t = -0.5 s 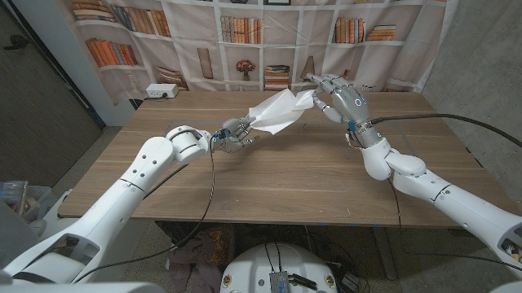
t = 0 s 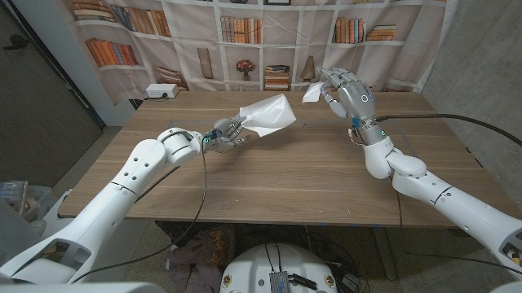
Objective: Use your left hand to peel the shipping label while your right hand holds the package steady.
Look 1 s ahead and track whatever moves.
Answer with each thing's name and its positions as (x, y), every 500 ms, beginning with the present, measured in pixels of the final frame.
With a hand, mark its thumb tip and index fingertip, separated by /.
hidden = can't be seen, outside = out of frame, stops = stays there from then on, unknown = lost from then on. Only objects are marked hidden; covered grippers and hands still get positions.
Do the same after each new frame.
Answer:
large white paper sheet: (268, 115) (254, 112) (248, 111)
left robot hand: (246, 117)/(244, 122) (231, 114)/(230, 119) (226, 113)/(225, 118)

